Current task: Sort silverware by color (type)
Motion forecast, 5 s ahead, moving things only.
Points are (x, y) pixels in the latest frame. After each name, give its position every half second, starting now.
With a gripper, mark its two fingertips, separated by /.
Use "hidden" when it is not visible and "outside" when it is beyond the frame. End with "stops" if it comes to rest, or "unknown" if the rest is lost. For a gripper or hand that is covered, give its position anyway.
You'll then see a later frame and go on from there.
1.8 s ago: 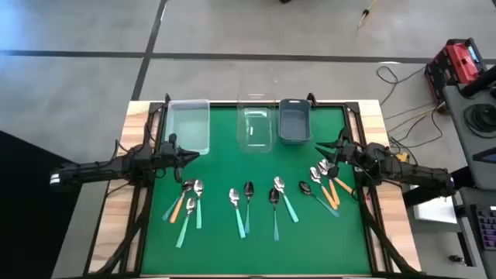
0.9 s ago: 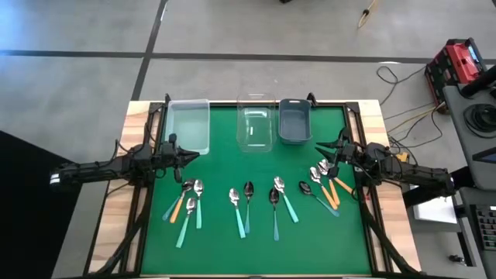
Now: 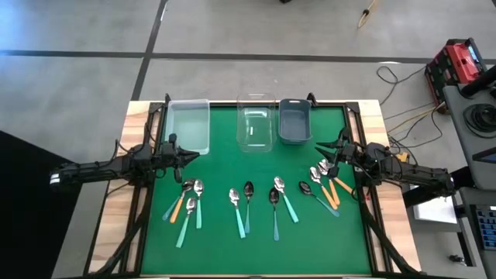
robot's left gripper: (200, 154)/(200, 154) (200, 154)/(200, 154) (200, 154)/(200, 154) (200, 154)/(200, 154) (200, 154)/(200, 154) (200, 154)/(200, 154) (197, 148)/(197, 148) (172, 132)/(172, 132) (208, 137)/(208, 137) (211, 129)/(211, 129) (211, 128)/(211, 128)
robot's right gripper: (312, 150)/(313, 147) (312, 150)/(313, 147) (312, 152)/(312, 150) (313, 153)/(312, 151) (305, 154)/(305, 152) (300, 157)/(301, 156) (304, 165)/(306, 163) (304, 182)/(305, 180) (304, 191)/(305, 189) (293, 194)/(295, 192) (315, 205)/(317, 203)

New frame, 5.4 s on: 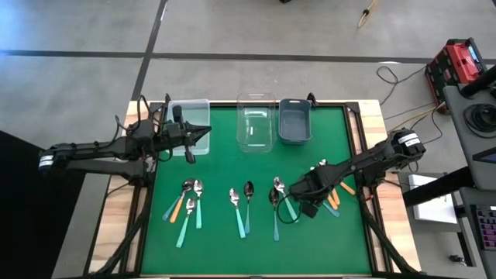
dark spoon with blue handle: (319, 198) (319, 198) (319, 198) (318, 198) (302, 193) (283, 187) (269, 168) (256, 134) (248, 113) (245, 103) (247, 107)
robot's left gripper: (211, 128)/(211, 128) (211, 128)/(211, 128) (211, 128)/(211, 128) (211, 128)/(211, 128) (211, 127)/(211, 127) (211, 126)/(211, 126) (208, 124)/(208, 124) (192, 124)/(192, 124) stops
robot's right gripper: (317, 202)/(318, 199) (313, 199)/(316, 193) (313, 200)/(315, 194) (312, 198)/(313, 197) (305, 197)/(305, 197) (273, 186)/(273, 186) (251, 163)/(251, 163) (241, 127)/(241, 127) (231, 101)/(231, 101) (232, 95)/(232, 95) (245, 99)/(245, 99)

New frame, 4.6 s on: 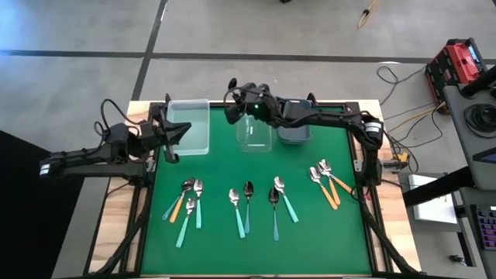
dark spoon with blue handle: (244, 101) (248, 108) (251, 115) (253, 119) (254, 124) stops
robot's left gripper: (192, 124)/(192, 124) (193, 124)/(193, 124) (193, 124)/(193, 124) (193, 124)/(193, 124) (193, 124)/(193, 124) (193, 124)/(193, 124) (193, 124)/(193, 124) (193, 124)/(193, 124) (193, 124)/(193, 124) (193, 124)/(193, 124) (208, 128)/(208, 128)
robot's right gripper: (235, 95)/(235, 95) (248, 101)/(248, 101) (247, 112)/(247, 112) (248, 113)/(248, 112) (256, 119)/(256, 119) (252, 118)/(252, 118) (253, 121)/(253, 121) (253, 123)/(253, 123) (252, 122)/(253, 122) (251, 119)/(254, 118) (264, 118)/(265, 116)

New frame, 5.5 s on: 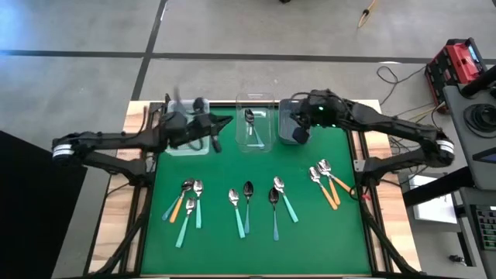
robot's left gripper: (234, 117)/(234, 117) (245, 111)/(245, 111) (255, 111)/(255, 111) (253, 114)/(253, 114) (252, 117)/(252, 117) (252, 119)/(252, 119) (254, 116)/(254, 116) (247, 105)/(247, 105) (229, 92)/(229, 92) (214, 89)/(214, 89) (208, 84)/(208, 84)
robot's right gripper: (290, 116)/(290, 116) (293, 119)/(293, 118) (292, 119)/(292, 119) (292, 119)/(292, 119) (292, 119)/(292, 119) (292, 119)/(292, 119) (289, 115)/(289, 115) (268, 109)/(268, 108) (250, 104)/(250, 104) (247, 113)/(247, 113) (249, 117)/(250, 117)

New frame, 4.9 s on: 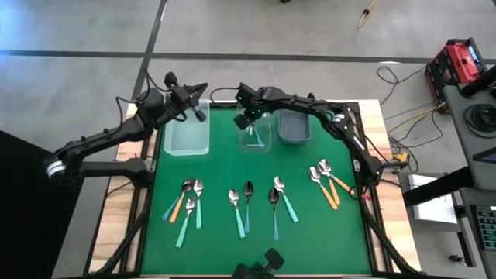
robot's left gripper: (208, 84)/(208, 84) (203, 80)/(203, 80) (203, 80)/(203, 80) (203, 80)/(203, 80) (203, 81)/(203, 81) (203, 81)/(203, 81) (203, 81)/(203, 81) (204, 82)/(204, 82) (213, 95)/(213, 95) (224, 126)/(224, 126) (222, 153)/(222, 153)
robot's right gripper: (249, 116)/(250, 116) (251, 119)/(251, 119) (252, 117)/(252, 117) (253, 117)/(253, 117) (255, 116)/(255, 116) (250, 116)/(250, 116) (253, 116)/(254, 116) (254, 105)/(254, 105) (264, 107)/(265, 107) (275, 127)/(275, 127) (279, 133)/(279, 133)

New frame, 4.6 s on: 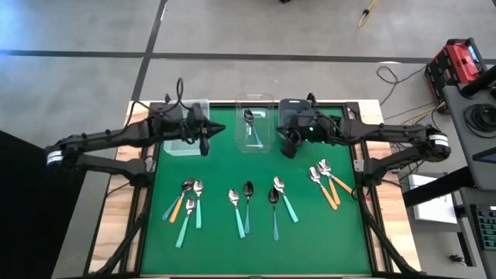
silver spoon with mint handle: (198, 203) (198, 203) (198, 203) (198, 203) (198, 203) (198, 203) (199, 204) (201, 204) (203, 205) (203, 194) (202, 182)
robot's left gripper: (225, 128)/(225, 128) (221, 161)/(221, 161) (210, 192)/(210, 192) (203, 202)/(203, 202) (197, 203)/(200, 205) (196, 201)/(201, 205) (197, 200)/(202, 204) (201, 202)/(206, 205) (203, 202)/(206, 204) (205, 200)/(206, 200) (204, 179)/(205, 179)

